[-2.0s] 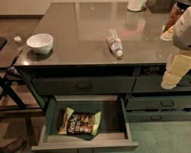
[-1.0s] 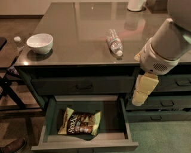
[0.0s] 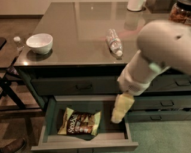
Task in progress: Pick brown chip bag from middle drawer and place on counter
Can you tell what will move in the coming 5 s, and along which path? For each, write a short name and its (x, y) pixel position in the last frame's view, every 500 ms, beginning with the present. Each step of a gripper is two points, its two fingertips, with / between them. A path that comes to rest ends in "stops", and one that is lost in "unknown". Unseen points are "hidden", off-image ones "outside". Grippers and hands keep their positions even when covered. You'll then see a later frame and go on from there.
robot gripper: (115, 121)/(119, 80) (102, 128)/(108, 91) (96, 130)/(104, 95) (87, 132)/(97, 100) (78, 134)/(89, 105) (77, 134)/(88, 106) (73, 132)/(84, 108) (73, 134)/(83, 109) (73, 135)/(83, 111) (74, 137)/(83, 112) (76, 138)/(84, 113)

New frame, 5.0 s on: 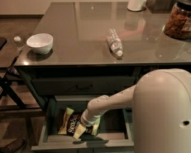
brown chip bag: (81, 123) (81, 122) (81, 122) (81, 122) (80, 123) (79, 125) (77, 129) (77, 128) (76, 125) (75, 120) (76, 119)
robot gripper: (76, 138)/(84, 113) (77, 138)/(85, 114) (77, 139)/(85, 115) (78, 139)/(85, 117) (79, 137)/(85, 119) (79, 136)/(84, 123) (79, 137)/(83, 128) (79, 135)/(82, 127) (78, 131)/(81, 124) (77, 126)/(80, 119) (77, 125)/(81, 118)

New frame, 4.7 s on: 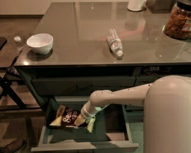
brown chip bag: (75, 119) (76, 119) (80, 119) (84, 118) (85, 116) (87, 113) (88, 109) (89, 104) (93, 100) (94, 88) (93, 84)
robot gripper: (76, 124)/(80, 118) (77, 125)/(81, 118) (81, 125)/(85, 118) (84, 125)/(87, 118) (85, 123)/(89, 116) (87, 121)/(91, 113) (88, 117)/(92, 109) (90, 114)/(93, 105) (93, 109)/(96, 100) (94, 98)/(98, 88) (94, 94)/(98, 84)

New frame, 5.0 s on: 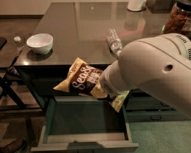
brown chip bag: (93, 84) (90, 74) (87, 58) (82, 54) (79, 49) (76, 43) (73, 36) (83, 39) (90, 40) stops
robot gripper: (94, 94)/(98, 84) (90, 83)/(93, 74) (85, 66)/(89, 57) (81, 62)/(85, 53) (77, 56)/(81, 48) (73, 49)/(77, 41) (69, 42)/(74, 34) (79, 44)/(84, 36) (87, 45)/(91, 37) stops

